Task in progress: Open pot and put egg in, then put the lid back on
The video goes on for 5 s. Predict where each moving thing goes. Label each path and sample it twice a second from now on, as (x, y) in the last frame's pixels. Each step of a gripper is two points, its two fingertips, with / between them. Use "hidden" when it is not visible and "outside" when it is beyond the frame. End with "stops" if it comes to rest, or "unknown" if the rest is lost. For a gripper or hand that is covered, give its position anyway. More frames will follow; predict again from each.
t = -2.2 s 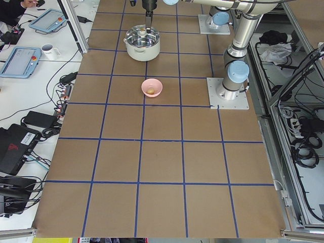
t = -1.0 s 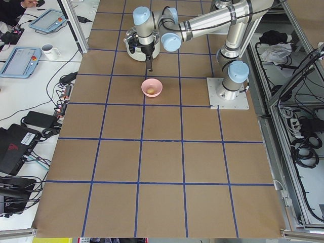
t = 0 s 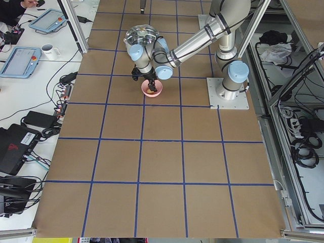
brown egg: (151, 91) (151, 91) (151, 91) (151, 91) (150, 91) (149, 91) (147, 90) (146, 89) stops
glass pot lid: (143, 35) (143, 35) (143, 35) (143, 35) (142, 29) (142, 22) (142, 13) (142, 4) hidden hidden hidden
robot's left gripper: (156, 91)/(156, 80) (154, 93)/(154, 82) (153, 94)/(153, 83) (152, 94)/(153, 84) (152, 95)/(153, 85) (152, 94)/(153, 86) (152, 94)/(152, 88) (151, 91)/(151, 88) (151, 89)/(151, 85) (150, 93)/(150, 84) (148, 95)/(148, 86)
robot's right gripper: (142, 14)/(144, 7) (139, 30)/(141, 23) (138, 35)/(141, 28) (139, 34)/(141, 30) (139, 32)/(141, 29) (139, 17)/(140, 13) (140, 1)/outside outside outside outside outside

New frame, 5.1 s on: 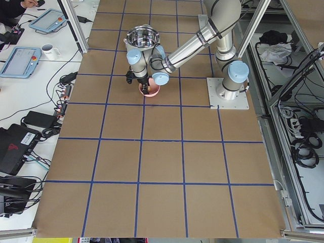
brown egg: (145, 89) (145, 83) (145, 78) hidden hidden hidden hidden hidden hidden hidden (146, 38)
robot's left gripper: (148, 94)/(148, 87) (148, 93)/(148, 88) (148, 87)/(149, 82) (146, 67)/(147, 62) (141, 44)/(142, 39) (141, 43)/(142, 39) (143, 48)/(144, 44) (145, 49)/(146, 45) (144, 46)/(146, 38) (148, 36)/(150, 27) (159, 32)/(161, 22)

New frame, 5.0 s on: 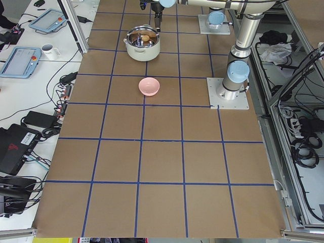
glass pot lid: hidden hidden hidden hidden (136, 11) (137, 19) (139, 27) (140, 32) (141, 33) (142, 34) (142, 35)
robot's right gripper: outside outside outside outside (133, 10)/(135, 7) (135, 21)/(137, 18) (135, 26)/(138, 23) (138, 30)/(140, 27) (139, 31)/(141, 28) stops

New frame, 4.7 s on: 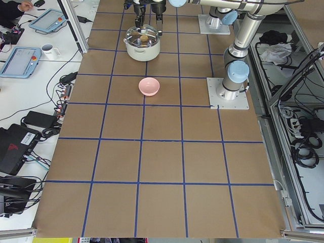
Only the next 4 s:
robot's right gripper: (140, 32)/(142, 29) (140, 32)/(142, 29) (141, 32)/(142, 29) (140, 32)/(142, 29) (138, 30)/(140, 27) (139, 13)/(141, 9) outside outside outside

